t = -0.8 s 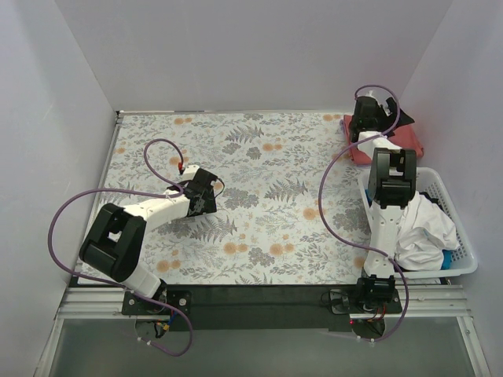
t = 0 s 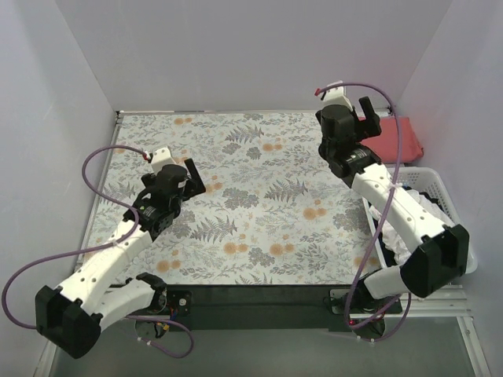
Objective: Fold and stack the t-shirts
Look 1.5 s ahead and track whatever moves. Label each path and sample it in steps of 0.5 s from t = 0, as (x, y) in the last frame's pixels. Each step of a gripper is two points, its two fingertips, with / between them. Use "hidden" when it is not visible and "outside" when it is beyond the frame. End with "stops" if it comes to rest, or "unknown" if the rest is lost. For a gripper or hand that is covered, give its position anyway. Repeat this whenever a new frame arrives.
robot's left gripper: (169, 188)/(198, 178) (146, 191)/(173, 179) (142, 199)/(170, 190) (143, 194)/(172, 186)
robot's right gripper: (349, 124)/(378, 117) (344, 171)/(377, 169) (354, 192)/(386, 191) (347, 194)/(379, 192)

